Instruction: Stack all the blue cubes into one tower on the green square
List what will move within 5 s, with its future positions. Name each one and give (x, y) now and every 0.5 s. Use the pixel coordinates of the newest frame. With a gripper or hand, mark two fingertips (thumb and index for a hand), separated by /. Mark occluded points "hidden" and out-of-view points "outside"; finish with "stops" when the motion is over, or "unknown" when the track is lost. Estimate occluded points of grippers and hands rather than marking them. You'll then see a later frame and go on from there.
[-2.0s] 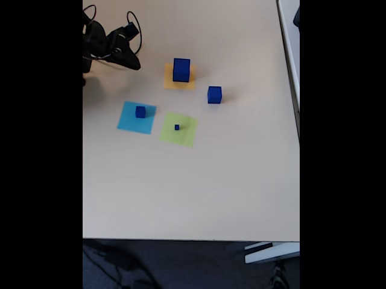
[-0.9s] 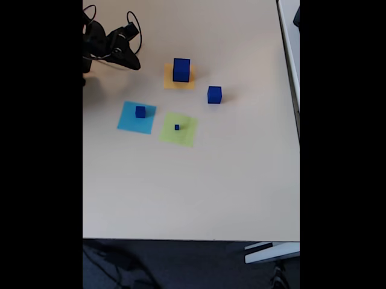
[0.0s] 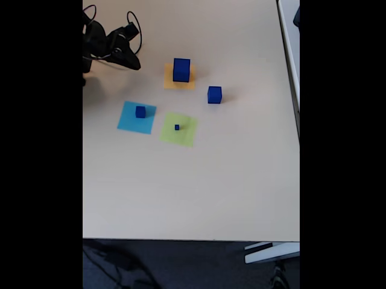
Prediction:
medium blue cube: (214, 95) (214, 95) (214, 95) (214, 95) (214, 95) (202, 96) (150, 100) (141, 105) stops
human hand: outside outside outside outside (239, 24)/(223, 26) (214, 94)/(198, 97) (160, 100)/(150, 96) (152, 106)/(140, 102) (163, 79)/(152, 78) (186, 32)/(177, 33) outside

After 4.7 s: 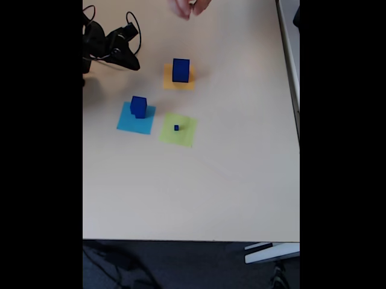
gripper: (138, 71)/(138, 70) (138, 71)/(138, 70) (138, 71)/(138, 70) (138, 71)/(138, 70) (138, 71)/(138, 70) (138, 71)/(138, 70) (140, 69)/(140, 69) (151, 63)/(151, 63) (149, 52)/(149, 52) (159, 36)/(159, 36) (162, 32)/(162, 32)

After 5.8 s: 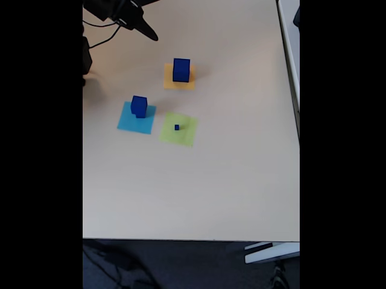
gripper: (159, 41)/(159, 41) (152, 48)/(152, 48) (151, 49)/(151, 49) (147, 51)/(147, 51) (145, 54)/(145, 54) (145, 54)/(145, 54) (141, 52)/(141, 52) (137, 48)/(137, 48) (135, 50)/(135, 50) (132, 55)/(132, 55) (129, 61)/(129, 61)

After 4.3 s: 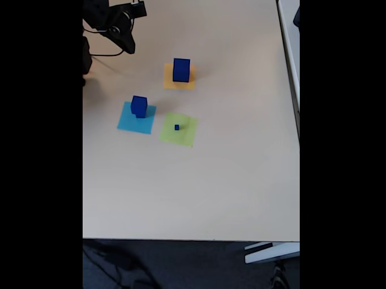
gripper: (133, 53)/(133, 53) (130, 58)/(130, 58) (130, 64)/(130, 64) (129, 69)/(129, 69) (129, 73)/(129, 73) stops

